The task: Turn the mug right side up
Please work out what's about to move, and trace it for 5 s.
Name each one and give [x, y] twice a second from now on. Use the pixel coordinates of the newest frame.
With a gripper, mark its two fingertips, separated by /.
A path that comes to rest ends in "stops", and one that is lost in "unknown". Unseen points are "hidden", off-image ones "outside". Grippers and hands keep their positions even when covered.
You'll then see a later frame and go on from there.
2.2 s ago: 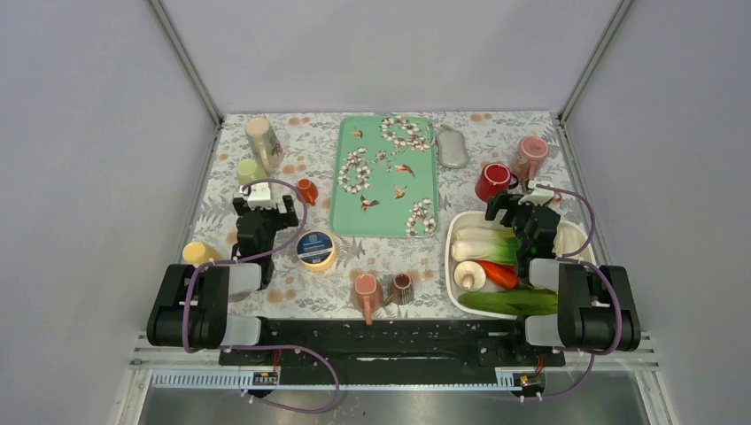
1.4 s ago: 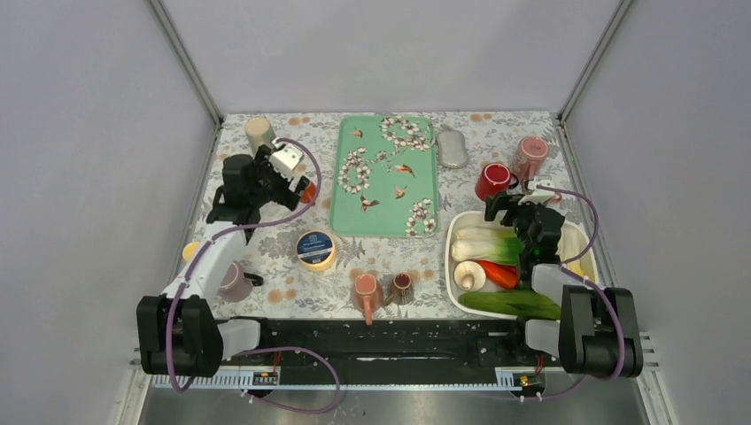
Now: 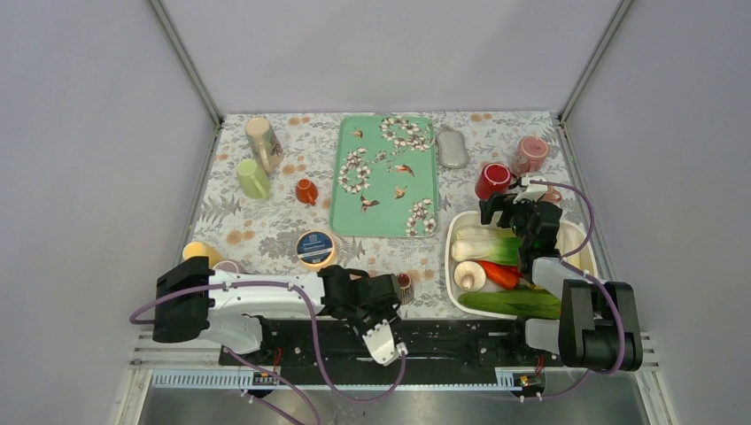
salmon pink mug: hidden [365, 288] hidden [348, 242] [345, 205] [352, 203] [392, 191] [418, 195] [424, 203] stops
robot's left gripper: [380, 302]/[365, 313] [371, 292]/[368, 294] [365, 261]/[364, 265] [353, 220]/[355, 224] [347, 182]/[350, 185] [353, 180]/[355, 183] [287, 159]/[317, 175] [274, 193]/[302, 212] [275, 208]/[301, 228] [292, 196]/[297, 220] [322, 196]/[312, 215]
robot's right gripper: [480, 200]/[510, 198] [480, 200]/[510, 198] [480, 199]/[509, 197] [438, 185]/[464, 176] [369, 222]/[381, 212] [352, 213]/[352, 213] [382, 191]/[384, 190] [412, 213]/[415, 212] [408, 216]/[420, 208] [409, 210]/[429, 191] [413, 230]/[431, 211]

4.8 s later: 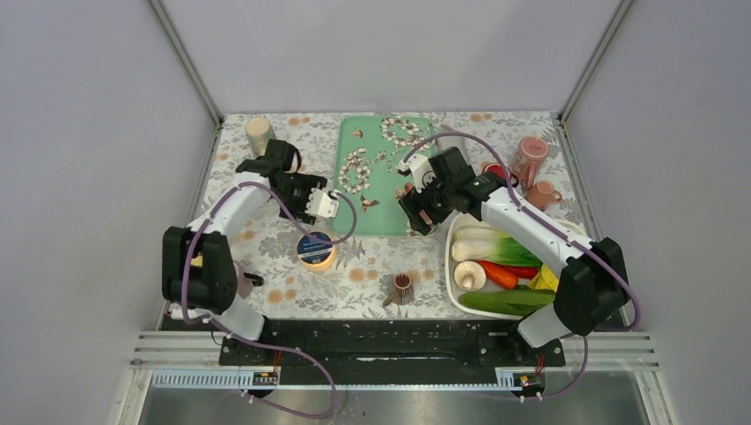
small orange cup: hidden hidden hidden [302, 186] [318, 181] [335, 176] [343, 179] hidden [391, 208] stops
robot's left gripper: [313, 192]/[306, 215] [318, 193]/[310, 208] [310, 198]/[309, 198] [315, 184]/[315, 186] [329, 166]/[331, 168] [345, 157]/[347, 158] [345, 157]/[352, 163] [262, 147]/[293, 160] [241, 187]/[270, 186] [245, 198]/[269, 193] [249, 189]/[257, 187]
robot's right gripper: [413, 227]/[431, 208] [410, 231]/[429, 212] [408, 233]/[426, 214] [403, 228]/[422, 210] [365, 206]/[381, 194] [342, 191]/[355, 184] [340, 182]/[340, 182] [372, 187]/[372, 187] [385, 217]/[386, 217] [381, 222]/[392, 213] [380, 218]/[394, 207]

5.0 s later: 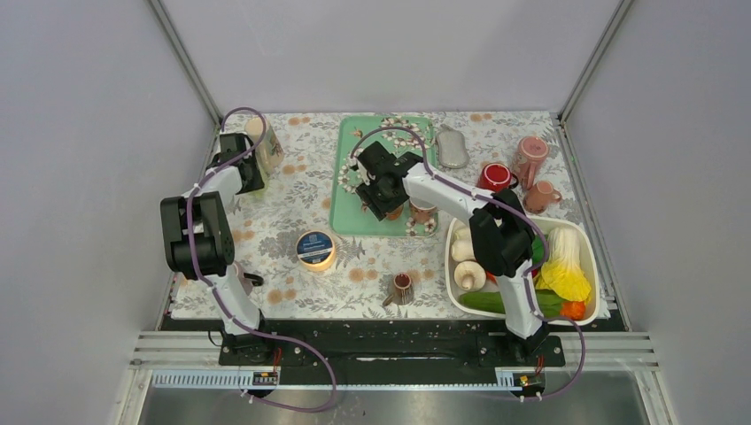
light green mug: [252, 178] [263, 180] [286, 175] [308, 155] [331, 163] [349, 172] [355, 203] stops
robot's left gripper: [249, 189]/[258, 187] [252, 199]/[255, 198] [279, 194]/[282, 193] [302, 175]/[305, 174] [301, 178]/[320, 175] [228, 184]/[263, 189] [214, 198]/[249, 207] [227, 221]/[255, 238] [233, 245]/[244, 274] [235, 259]/[228, 293] [250, 232]/[249, 263]
robot's right gripper: [380, 218]/[394, 207] [378, 221]/[395, 208] [329, 203]/[350, 192] [307, 169]/[318, 171] [318, 156]/[319, 156] [338, 174]/[340, 173] [349, 222]/[351, 220] [342, 223]/[350, 213] [338, 218]/[356, 194] [357, 223]/[375, 198] [354, 224]/[373, 199]

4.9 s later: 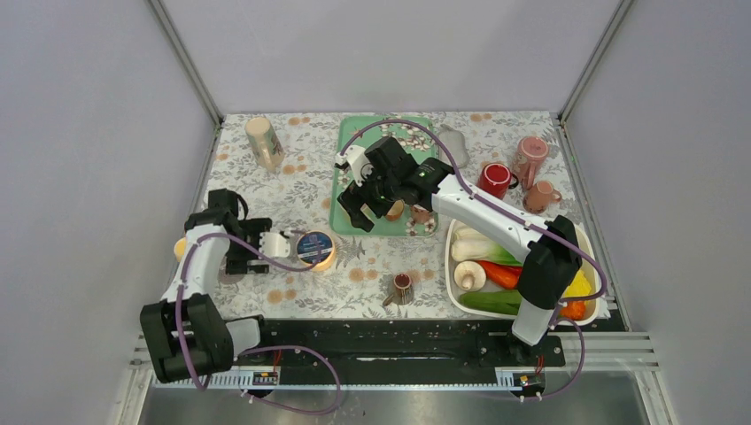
mauve mug with black handle: [230, 267] [230, 264] [229, 263] [246, 249] [270, 227] [306, 198] [343, 170] [383, 142] [416, 151] [419, 166] [419, 168]
robot's left gripper: [249, 238]/[247, 269] [248, 225]/[251, 257] [246, 231]/[248, 258] [251, 237]/[251, 237] [276, 201]/[276, 201] [293, 174]/[294, 175] [298, 163]/[300, 164] [245, 143]/[278, 161] [219, 192]/[245, 213] [206, 230]/[218, 258] [176, 247]/[208, 253]
robot's right gripper: [354, 224]/[373, 199] [357, 223]/[375, 199] [357, 229]/[375, 205] [357, 228]/[376, 205] [352, 216]/[372, 193] [312, 207]/[327, 187] [297, 203]/[298, 203] [373, 151]/[375, 150] [407, 163]/[409, 162] [406, 174]/[410, 171] [402, 175]/[416, 166]

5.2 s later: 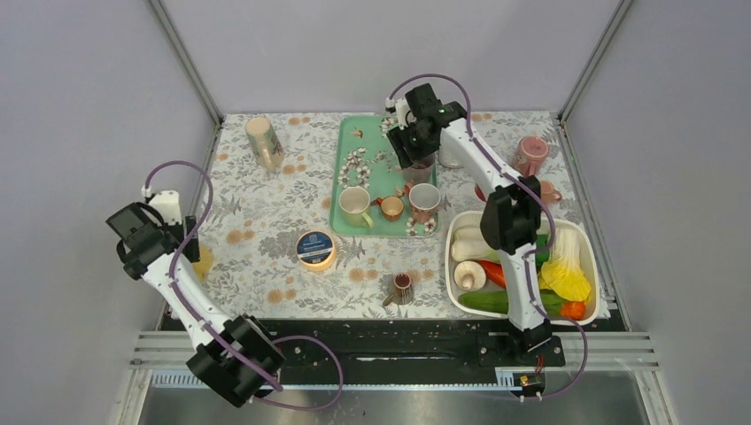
yellow mug: [195, 261] [194, 257] [201, 243] [233, 207] [297, 146] [319, 141] [351, 132] [385, 165] [390, 168] stops
robot's left gripper: [158, 255]/[192, 251] [178, 271]/[199, 264] [191, 267]/[196, 266] [223, 214]/[227, 214] [283, 162]/[287, 162] [307, 167]/[310, 167] [258, 164]/[291, 172] [243, 161]/[275, 164] [244, 157]/[271, 155] [258, 156]/[268, 155] [262, 157]/[267, 156]
robot's right gripper: [402, 167]/[418, 158] [400, 164]/[418, 155] [399, 167]/[417, 158] [365, 172]/[389, 160] [319, 167]/[330, 165] [313, 152]/[313, 152] [337, 141]/[339, 140] [375, 173]/[376, 172] [383, 176]/[386, 173] [375, 179]/[390, 165] [371, 168]/[393, 149]

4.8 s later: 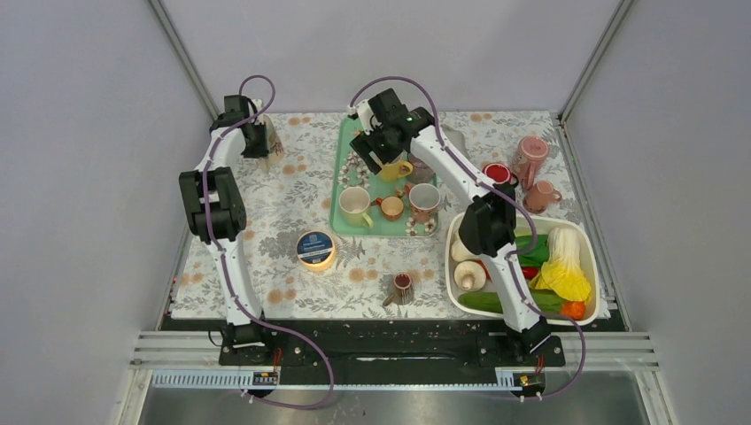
tall beige patterned mug: [266, 141] [272, 153] [279, 144] [292, 142] [302, 142] [339, 147] [360, 162] [360, 163] [356, 162] stops
robot's left gripper: [261, 157]/[266, 156] [265, 169]/[270, 168] [277, 160]/[281, 158] [292, 160]/[295, 158] [292, 170]/[305, 165] [252, 171]/[280, 170] [248, 178]/[278, 179] [249, 178]/[279, 179] [252, 177]/[282, 180] [313, 184]/[334, 205] [380, 274]/[387, 295]
robot's right gripper: [371, 170]/[391, 152] [367, 175]/[393, 159] [322, 172]/[339, 172] [307, 145]/[316, 151] [303, 145]/[304, 145] [330, 142]/[333, 140] [357, 172]/[359, 169] [358, 176]/[361, 171] [348, 167]/[356, 154] [365, 146]/[390, 122] [443, 178]/[476, 170]

